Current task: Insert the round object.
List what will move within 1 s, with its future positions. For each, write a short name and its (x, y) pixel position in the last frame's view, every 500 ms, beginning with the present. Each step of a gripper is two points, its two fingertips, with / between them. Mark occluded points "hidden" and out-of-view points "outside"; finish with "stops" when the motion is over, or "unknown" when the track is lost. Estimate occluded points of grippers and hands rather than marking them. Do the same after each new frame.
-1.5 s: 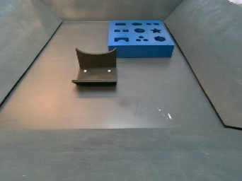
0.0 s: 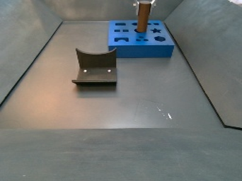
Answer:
brown cylinder: (143, 17) (140, 20) (137, 26)
robot gripper: (137, 14)/(150, 14) (134, 18)/(147, 18) (130, 23)/(144, 23)

